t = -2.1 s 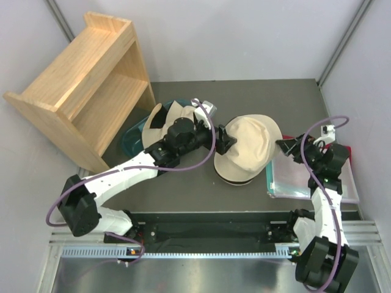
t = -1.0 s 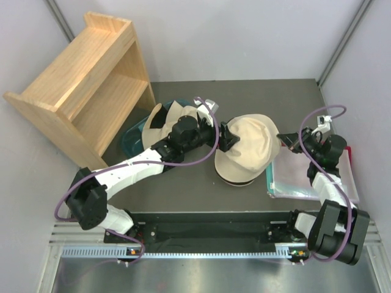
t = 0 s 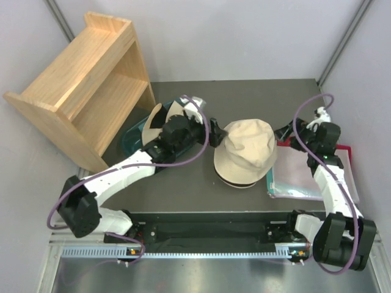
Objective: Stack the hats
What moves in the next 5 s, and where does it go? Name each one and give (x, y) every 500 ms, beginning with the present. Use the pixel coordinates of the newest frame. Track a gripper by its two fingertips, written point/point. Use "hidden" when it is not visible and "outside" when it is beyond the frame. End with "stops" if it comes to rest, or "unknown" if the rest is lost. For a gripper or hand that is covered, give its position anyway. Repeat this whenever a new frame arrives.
beige bucket hat with black lining: (175, 132) (175, 132) (175, 132) (175, 132) (175, 132) (175, 132) (174, 128) (166, 125) (164, 126) (161, 125) (157, 128)
robot's left gripper: (208, 125)/(226, 131) (154, 123)/(174, 122) (174, 133)/(191, 134) (181, 130)/(193, 131) (186, 129)/(194, 130) (193, 129)/(193, 129) (174, 101)/(174, 101) (157, 98)/(157, 98) (151, 97)/(151, 97) (148, 102)/(148, 102) (142, 107)/(142, 107)
robot's right gripper: (276, 131)/(290, 138) (296, 127)/(312, 136) (294, 128)/(309, 136) (293, 129)/(308, 137) (292, 129)/(307, 137) (291, 131)/(307, 138) (267, 112)/(281, 110) (193, 146)/(203, 138) (158, 167)/(165, 162) (153, 156)/(157, 151) (159, 148)/(160, 144)

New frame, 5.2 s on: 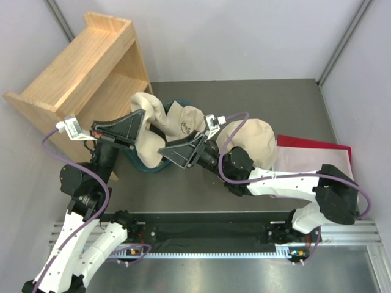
beige bucket hat with black lining: (155, 129) (156, 131) (167, 127) (172, 146) (175, 145) (185, 143) (189, 134) (200, 107) (234, 97) (252, 95) (253, 105)
robot's left gripper: (144, 108)/(144, 108) (146, 110)/(146, 110) (142, 115)/(142, 115) (146, 115)/(146, 115) (129, 121)/(148, 122) (154, 125)/(170, 133) (166, 127)/(166, 127) (179, 96)/(179, 96) (225, 90)/(225, 90) (241, 91)/(241, 91) (247, 120)/(247, 120)
robot's right gripper: (159, 149)/(159, 145) (152, 155)/(151, 154) (163, 143)/(163, 143) (176, 137)/(176, 137) (163, 130)/(163, 130) (167, 114)/(167, 114) (174, 109)/(174, 109) (192, 82)/(192, 82) (240, 79)/(240, 79) (260, 83)/(260, 83) (268, 116)/(268, 116)

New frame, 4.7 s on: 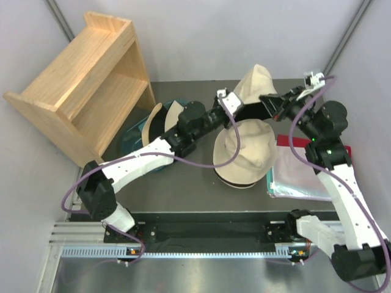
beige bucket hat: (246, 151) (246, 151) (246, 151) (246, 151) (246, 151) (246, 151) (246, 151) (246, 151) (246, 151) (245, 149) (245, 143)
beige bucket hat with black lining: (254, 96) (251, 114) (249, 123) (247, 129) (247, 132) (247, 135) (247, 137) (247, 137) (246, 141) (245, 144) (243, 141)
bucket hat with black brim edge: (244, 156) (244, 156) (244, 156) (244, 156) (244, 156) (244, 156) (244, 156) (244, 156) (244, 156) (244, 153) (245, 146)
robot's left gripper: (243, 103)/(243, 103) (245, 134)/(245, 134) (232, 143)/(239, 152) (208, 152)/(224, 161) (219, 154)/(232, 156) (226, 160)/(237, 159) (230, 163)/(235, 163) (230, 162)/(230, 162) (226, 168)/(226, 168) (225, 168)/(225, 168) (219, 157)/(219, 157)
robot's right gripper: (262, 95)/(262, 95) (266, 131)/(266, 131) (266, 148)/(266, 148) (265, 154)/(265, 154) (261, 159)/(261, 159) (260, 162)/(260, 162) (261, 164)/(261, 164) (260, 167)/(263, 167) (264, 160)/(281, 159) (265, 163)/(272, 163) (262, 164)/(262, 164)

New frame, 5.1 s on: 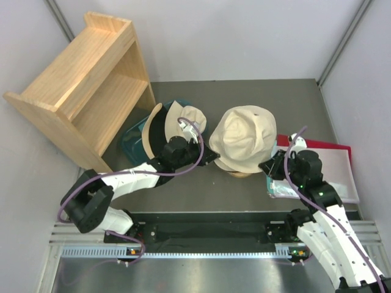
beige bucket hat: (245, 141) (247, 142) (248, 142) (248, 142) (248, 142) (250, 141) (252, 140) (255, 144) (254, 145) stops
bucket hat with black brim edge: (246, 144) (249, 142) (250, 142) (249, 142) (250, 142) (252, 141) (255, 141) (258, 144) (257, 145) stops
robot's left gripper: (218, 155)/(218, 155) (210, 140)/(210, 140) (210, 138)/(210, 138) (211, 140)/(211, 140) (213, 147)/(213, 147) (216, 147)/(216, 147) (219, 138)/(219, 138) (224, 126)/(224, 126) stops
robot's right gripper: (260, 165)/(262, 165) (263, 143)/(279, 145) (268, 139)/(279, 141) (266, 142)/(269, 142) (275, 144)/(275, 144) (279, 141)/(279, 141) (283, 131)/(294, 134) (271, 117)/(280, 119) (266, 126)/(275, 128) (271, 127)/(271, 127) (277, 128)/(277, 128)

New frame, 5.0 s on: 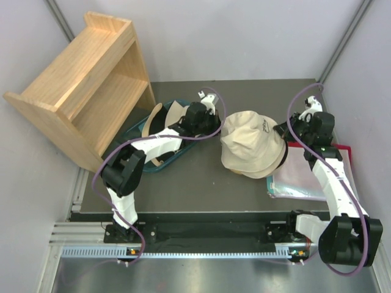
beige bucket hat with Smile lettering: (185, 125) (185, 125) (185, 125) (185, 125) (185, 125) (182, 122) (176, 112) (169, 113) (169, 117) (173, 118) (195, 111)
robot's left gripper: (224, 128)/(224, 128) (223, 130)/(223, 130) (186, 112)/(205, 113) (164, 144)/(181, 142) (172, 146)/(183, 143) (179, 138)/(179, 138) (161, 113)/(161, 113) (152, 117)/(152, 117) (155, 121)/(155, 121) (146, 120)/(149, 120) (145, 124)/(161, 123)
robot's right gripper: (276, 128)/(276, 128) (277, 132)/(277, 132) (284, 130)/(304, 138) (293, 128)/(314, 137) (292, 127)/(313, 136) (293, 121)/(313, 129) (232, 98)/(251, 91) (187, 124)/(203, 114) (183, 121)/(194, 115) (191, 112)/(191, 112) (209, 98)/(209, 98)

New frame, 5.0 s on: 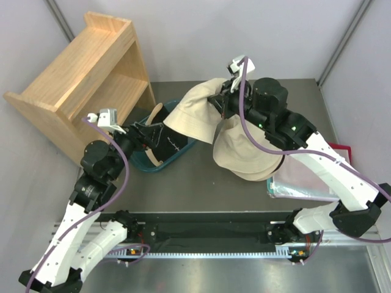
beige bucket hat with Smile lettering: (197, 110) (194, 107) (194, 109) (203, 104) (224, 100) (254, 96) (258, 116) (247, 129) (246, 133) (246, 136) (246, 137)
robot's left gripper: (146, 124)/(161, 123) (153, 128)/(168, 133) (161, 115)/(174, 119) (174, 108)/(174, 108) (188, 85)/(188, 85) (220, 87)/(220, 87) (229, 108)/(229, 108) (214, 121)/(214, 121) (182, 136)/(194, 136) (197, 142)/(207, 139) (211, 143)/(217, 139)
robot's right gripper: (209, 98)/(209, 98) (208, 93)/(208, 93) (208, 97)/(208, 97) (217, 92)/(217, 92) (242, 73)/(242, 73) (280, 70)/(280, 70) (286, 99)/(286, 99) (260, 118)/(260, 118) (253, 126)/(253, 126) (250, 134)/(250, 134) (253, 136)/(253, 136)

